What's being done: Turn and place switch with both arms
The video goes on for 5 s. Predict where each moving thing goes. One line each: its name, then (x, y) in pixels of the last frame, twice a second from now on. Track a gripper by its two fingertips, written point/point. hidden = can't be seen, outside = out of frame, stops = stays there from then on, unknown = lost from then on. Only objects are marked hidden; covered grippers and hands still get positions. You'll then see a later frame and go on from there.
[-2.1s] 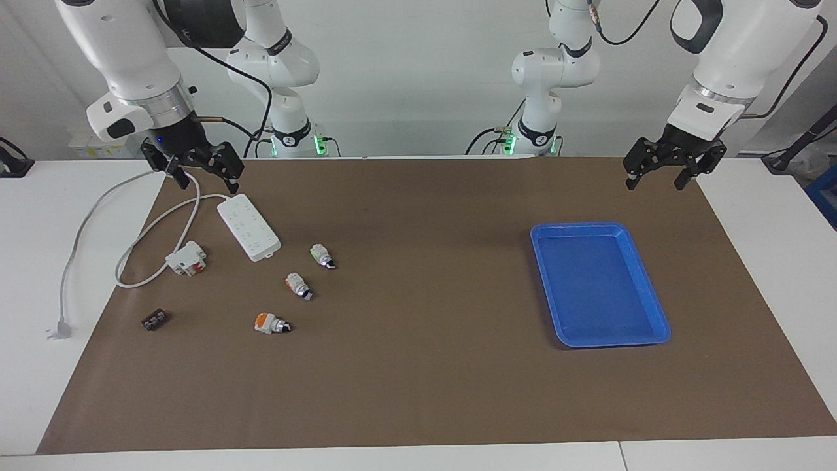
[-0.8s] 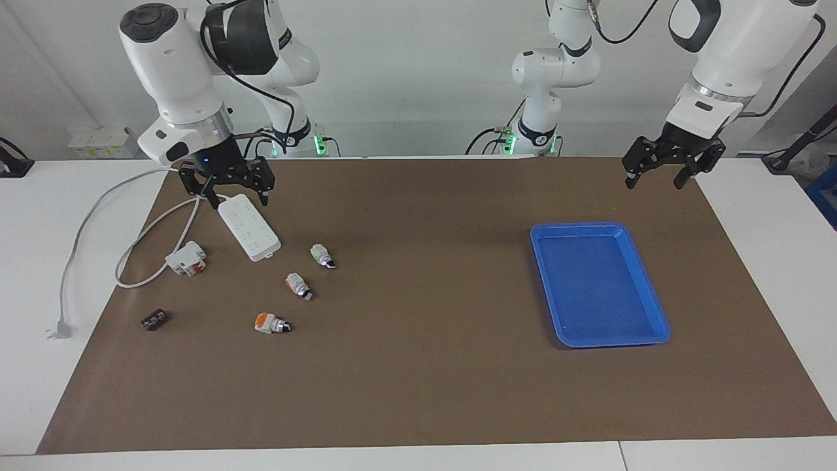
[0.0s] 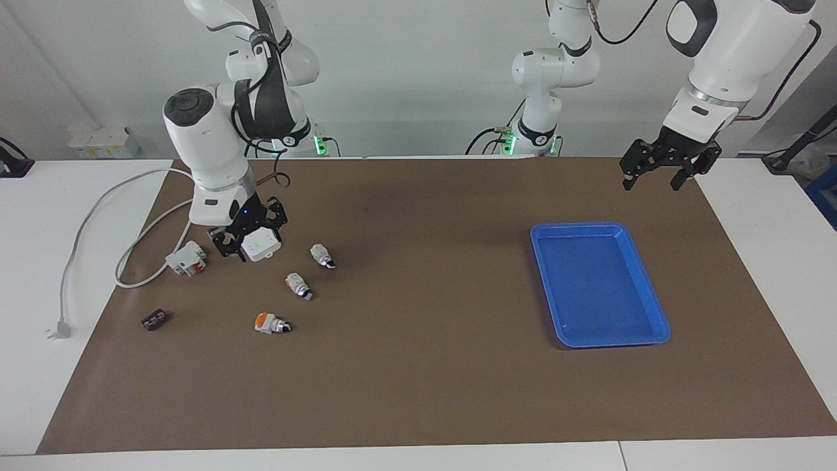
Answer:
robot's right gripper: (245, 260)/(277, 241) (262, 288)/(289, 268) (279, 291)/(304, 271) (280, 292)/(305, 272) (280, 295)/(302, 275) (283, 298)/(305, 278) (287, 297)/(305, 281) (288, 296)/(305, 280) (287, 295)/(304, 278) (287, 293)/(304, 276) (288, 290)/(297, 282)

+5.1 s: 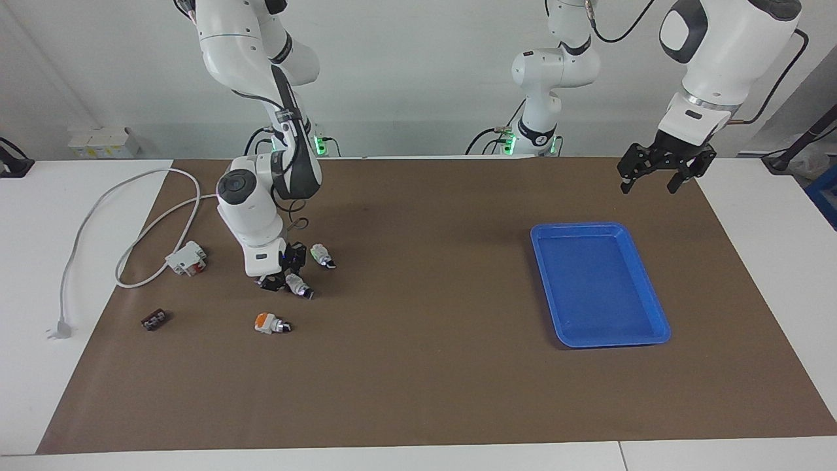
small white switch with orange base and black knob: (298, 285) (312, 284) (351, 276) (400, 259) (429, 236) (447, 222) (454, 218) (450, 224) stops
robot's left gripper: (627, 190)/(670, 190) (627, 191)/(670, 190) (617, 190)/(658, 192) (592, 194)/(620, 198) (564, 214)/(577, 217) (530, 221)/(539, 221) (516, 223)/(523, 223) (486, 225)/(493, 224) (472, 220)/(479, 220) (464, 220)/(471, 220) (461, 222)/(467, 222)
robot's right gripper: (288, 290)/(297, 282) (289, 292)/(298, 283) (338, 285)/(346, 275) (392, 270)/(399, 260) (413, 247)/(418, 235) (443, 231)/(445, 219) (443, 233)/(445, 221) (438, 238)/(440, 226) stops

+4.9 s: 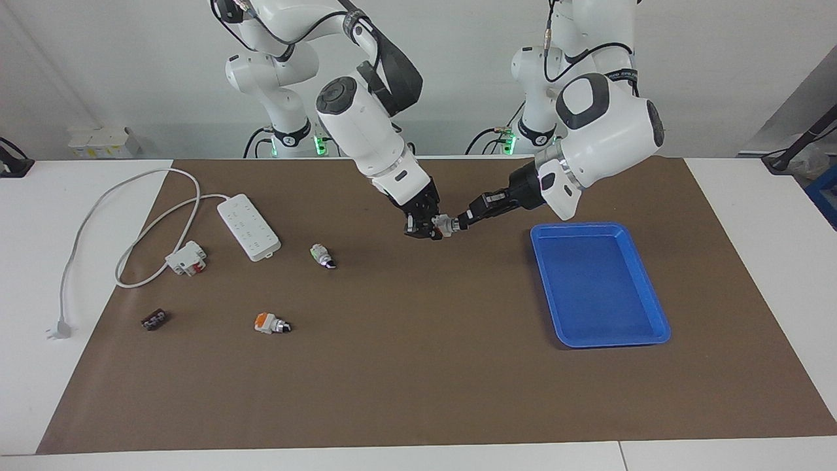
small white switch with orange base and black knob: (449, 225) (449, 225) (447, 228) (447, 228) (447, 226) (449, 220) (454, 213) (456, 208) (455, 207) (454, 202) (486, 215)
robot's left gripper: (461, 222)/(467, 221) (462, 225)/(466, 224) (462, 227)/(464, 226) (461, 227)/(464, 227) (462, 226)/(464, 227) (463, 218)/(467, 221) (469, 207)/(472, 211) (473, 203)/(475, 207) (472, 202)/(475, 207) (464, 180)/(466, 185) (485, 190)/(488, 194)
robot's right gripper: (438, 238)/(441, 226) (438, 239)/(441, 227) (436, 240)/(439, 228) (436, 241)/(439, 229) (436, 240)/(439, 228) (438, 235)/(441, 223) (443, 226)/(445, 214) (445, 223)/(447, 211) (444, 222)/(446, 210) (435, 241)/(445, 208) (432, 243)/(443, 208)

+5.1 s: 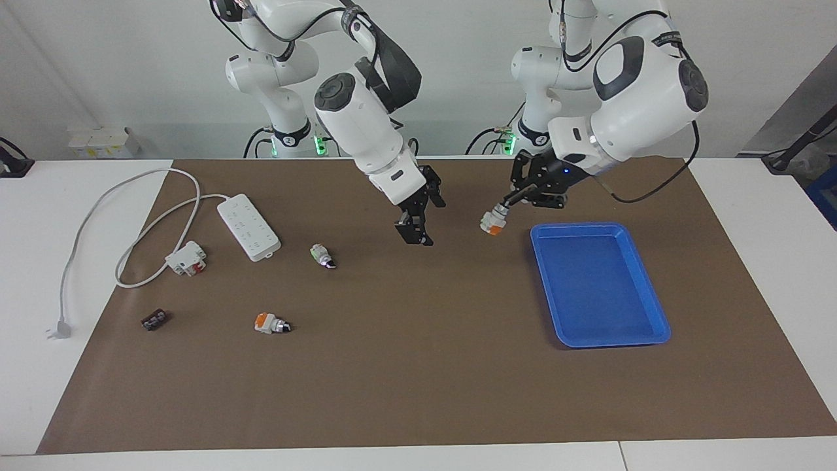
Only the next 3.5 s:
small white switch with orange base and black knob: (496, 218) (588, 239) (623, 248) (622, 252) (610, 253) stops
robot's left gripper: (508, 198)/(512, 202) (607, 219)/(611, 221) (633, 226)/(637, 227) (624, 237)/(628, 238) (614, 236)/(618, 237) (638, 239)/(664, 241) (667, 212)/(707, 213) (668, 187)/(714, 188)
robot's right gripper: (430, 243)/(441, 208) (377, 240)/(396, 203) (287, 241)/(317, 206) (216, 235)/(260, 207) (190, 220)/(242, 211) (188, 204)/(236, 206) (177, 182)/(224, 187) (177, 182)/(224, 186)

